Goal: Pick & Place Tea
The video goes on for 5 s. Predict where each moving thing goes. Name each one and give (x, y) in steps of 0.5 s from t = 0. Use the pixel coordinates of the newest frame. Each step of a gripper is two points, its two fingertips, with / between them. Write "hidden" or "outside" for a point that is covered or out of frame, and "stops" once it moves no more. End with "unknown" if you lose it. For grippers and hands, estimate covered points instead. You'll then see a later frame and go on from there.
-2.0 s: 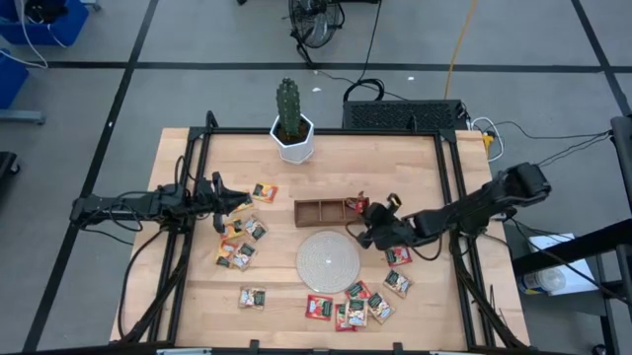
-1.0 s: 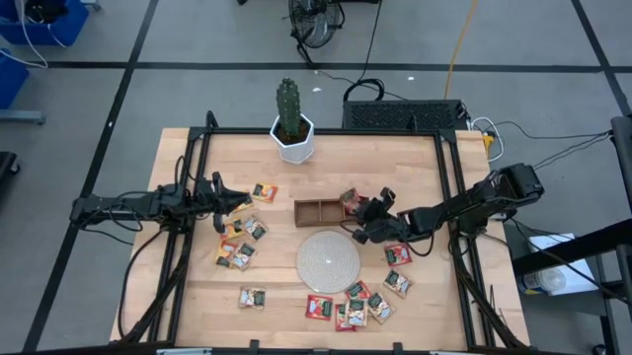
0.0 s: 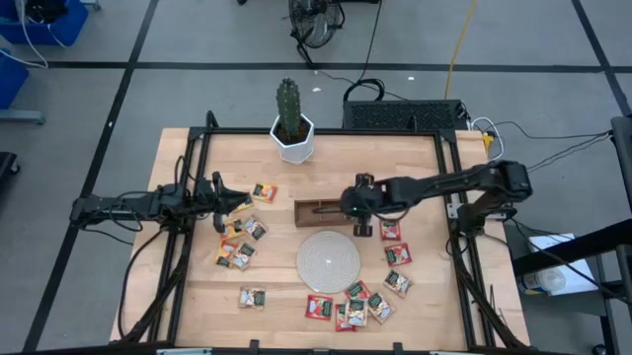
robot's right gripper: (350, 207)/(350, 207) (355, 216)/(355, 216) (357, 216)/(357, 216) (359, 217)/(359, 217) (357, 208)/(357, 208) (356, 201)/(356, 201) (356, 209)/(356, 209) (355, 209)/(355, 209) (357, 203)/(357, 203) (357, 202)/(357, 202) (355, 211)/(355, 211)

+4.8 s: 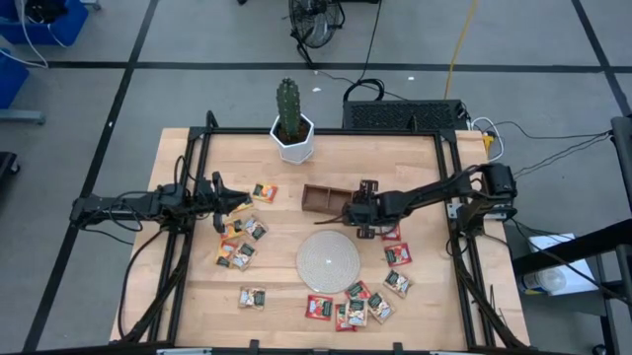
wooden compartment box: (340, 203) (340, 206) (340, 207) (340, 207) (339, 210) (338, 215) stops
robot's right gripper: (356, 204)/(356, 204) (355, 211)/(355, 211) (349, 210)/(349, 210) (333, 201)/(333, 201) (326, 210)/(326, 210) (325, 220)/(325, 220) (335, 208)/(335, 208) (390, 221)/(392, 219) (386, 230)/(399, 223) (393, 237)/(405, 229) (405, 233)/(413, 227)

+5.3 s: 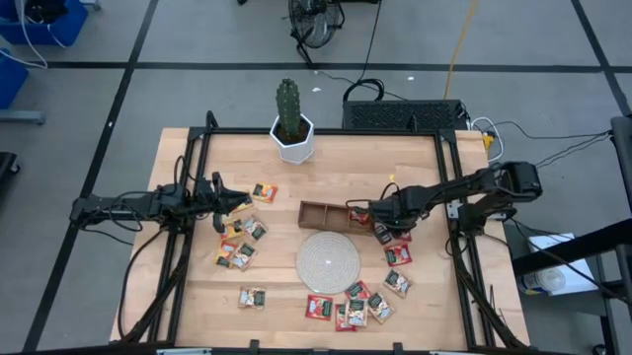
red tea packet: (401, 231) hidden hidden (359, 213) (359, 213) (358, 214) hidden hidden hidden hidden hidden
robot's right gripper: (407, 231)/(410, 229) (393, 212)/(393, 212) (359, 214)/(359, 214) (355, 212)/(355, 212) (353, 214)/(356, 210) (343, 217)/(347, 208) (354, 219)/(354, 218) (359, 225)/(359, 225) (359, 231)/(359, 231) (362, 225)/(362, 225) (363, 218)/(363, 218)

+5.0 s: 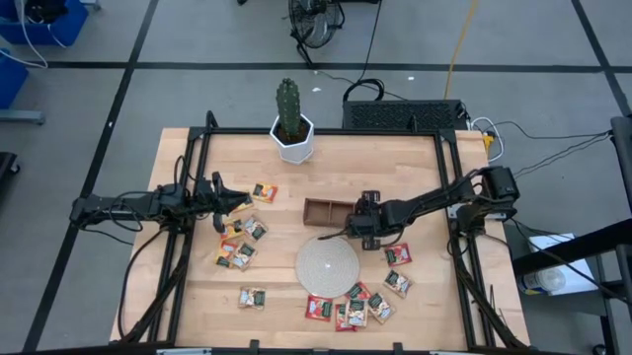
robot's right gripper: (363, 218)/(363, 218) (362, 214)/(362, 214) (362, 210)/(362, 210) (360, 214)/(360, 214) (357, 209)/(357, 209) (362, 219)/(363, 212) (394, 256)/(395, 239) (400, 259)/(400, 244) (402, 258)/(402, 246) (401, 251)/(401, 249) (396, 243)/(396, 243)

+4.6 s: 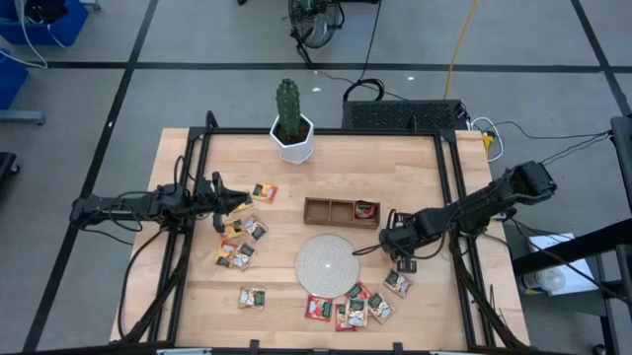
robot's right gripper: (401, 249)/(401, 249) (390, 236)/(390, 236) (366, 207)/(366, 207) (363, 206)/(363, 206) (362, 207)/(364, 206) (360, 208)/(366, 204) (350, 212)/(354, 205) (358, 217)/(358, 209) (356, 212)/(355, 204) (360, 215)/(359, 209) (362, 208)/(362, 208)

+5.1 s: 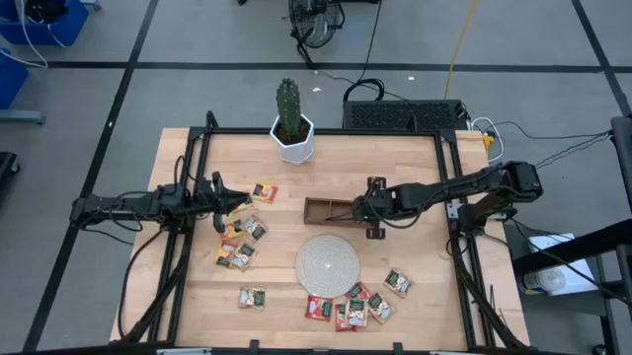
red tea packet: (358, 293) (358, 293) (358, 293) (358, 293) (358, 293) (358, 293) (358, 293) (363, 291) hidden hidden (374, 265)
robot's right gripper: (363, 206)/(363, 206) (361, 206)/(362, 204) (353, 210)/(355, 202) (347, 253)/(346, 239) (358, 286)/(356, 271) (363, 298)/(360, 283) (359, 295)/(357, 286) (369, 283)/(369, 283) (386, 253)/(386, 253) (381, 251)/(382, 247) (376, 273)/(381, 259)

